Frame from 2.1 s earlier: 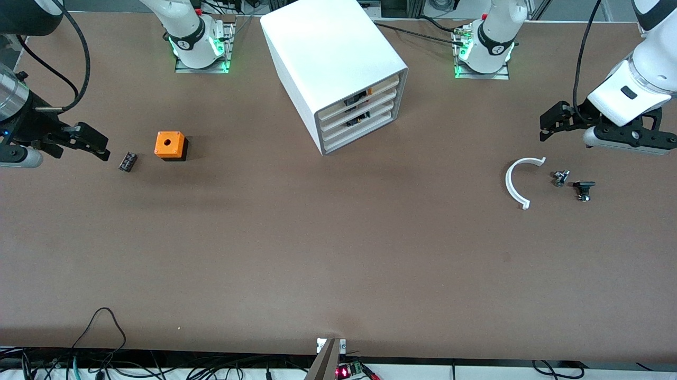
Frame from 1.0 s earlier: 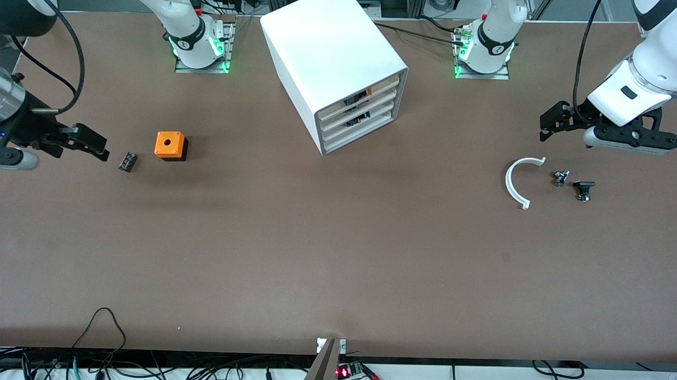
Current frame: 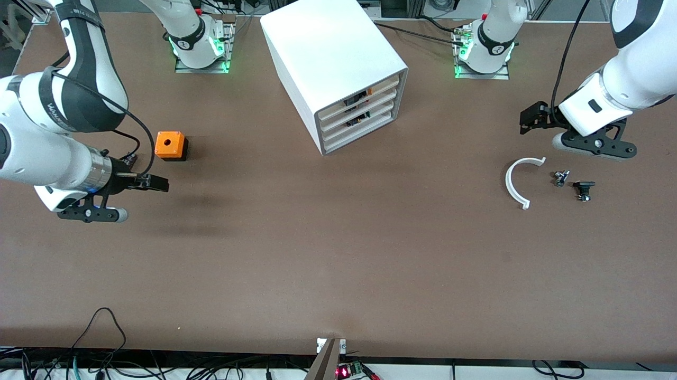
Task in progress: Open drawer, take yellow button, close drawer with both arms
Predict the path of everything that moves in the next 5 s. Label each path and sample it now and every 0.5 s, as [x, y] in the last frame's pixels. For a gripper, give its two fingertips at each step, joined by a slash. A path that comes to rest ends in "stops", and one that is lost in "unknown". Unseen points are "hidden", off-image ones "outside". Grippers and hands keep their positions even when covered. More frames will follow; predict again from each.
white drawer: [342, 64] [342, 64] [342, 64] [342, 64] [342, 64] [342, 64] [342, 64] [342, 64] [348, 75] [361, 95] [373, 116]
yellow-capped push button: [358, 97] [358, 97] [358, 97] [358, 97] [358, 97] [358, 97] [358, 97] [358, 97] [364, 106] [376, 123] [389, 140]
robot's left gripper: [522, 130]/[561, 138] [501, 124]/[536, 134] [455, 114]/[475, 132] [421, 108]/[432, 127] [402, 98]/[409, 117] [390, 88]/[393, 107] [385, 90]/[387, 99] [376, 83]/[377, 91] [376, 87]/[377, 90] [391, 111]/[391, 114] [411, 136]/[411, 139]
robot's right gripper: [132, 185]/[166, 188] [169, 179]/[202, 186] [193, 179]/[224, 192] [212, 182]/[241, 200] [225, 185]/[250, 207] [229, 184]/[254, 207] [231, 184]/[255, 206] [233, 183]/[257, 205] [232, 183]/[257, 206] [260, 176]/[285, 200] [310, 156]/[332, 182]

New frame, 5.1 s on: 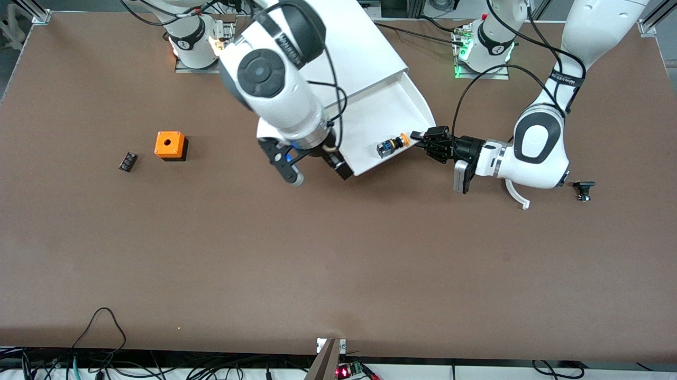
white drawer: [377, 121] [377, 121] [377, 121] [377, 121] [377, 121] [377, 121] [377, 121] [376, 121] [376, 121] [375, 119] [365, 109]
yellow-capped push button: [392, 145] [392, 145] [392, 145] [393, 146] [393, 146] [371, 159] [311, 190] [258, 208] [210, 221] [167, 232] [156, 225]
robot's left gripper: [411, 135]/[412, 141] [423, 129]/[424, 146] [461, 136]/[471, 153] [496, 148]/[518, 163] [516, 158]/[551, 175] [524, 164]/[563, 180] [481, 182]/[518, 180] [422, 183]/[454, 173] [397, 177]/[426, 165] [388, 163]/[416, 151] [378, 152]/[406, 140]
robot's right gripper: [323, 147]/[345, 173] [356, 133]/[375, 160] [374, 132]/[391, 158] [378, 137]/[393, 158] [383, 147]/[389, 155] [359, 161]/[366, 170] [299, 195]/[308, 203] [233, 219]/[244, 224] [176, 233]/[186, 235] [160, 242]/[171, 241] [145, 232]/[156, 232]

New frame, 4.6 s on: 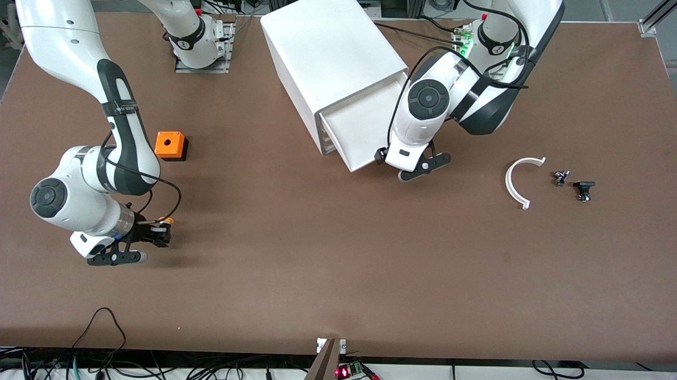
white drawer: [372, 117] [362, 105] [351, 86] [343, 67] stops
robot's left gripper: [385, 160]/[413, 148] [375, 148]/[402, 136] [362, 129]/[390, 118] [354, 117]/[382, 106] [353, 114]/[380, 103] [351, 112]/[379, 101] [357, 119]/[386, 109] [401, 142]/[434, 136] [437, 151]/[474, 155] [500, 153]/[542, 164] [547, 145]/[592, 154]
robot's right gripper: [155, 240]/[165, 239] [144, 230]/[154, 230] [138, 228]/[159, 228] [127, 225]/[157, 223] [100, 208]/[134, 204] [75, 176]/[113, 174] [81, 153]/[120, 151] [65, 127]/[107, 126] [69, 125]/[110, 126] [66, 128]/[108, 128] [62, 131]/[105, 131]

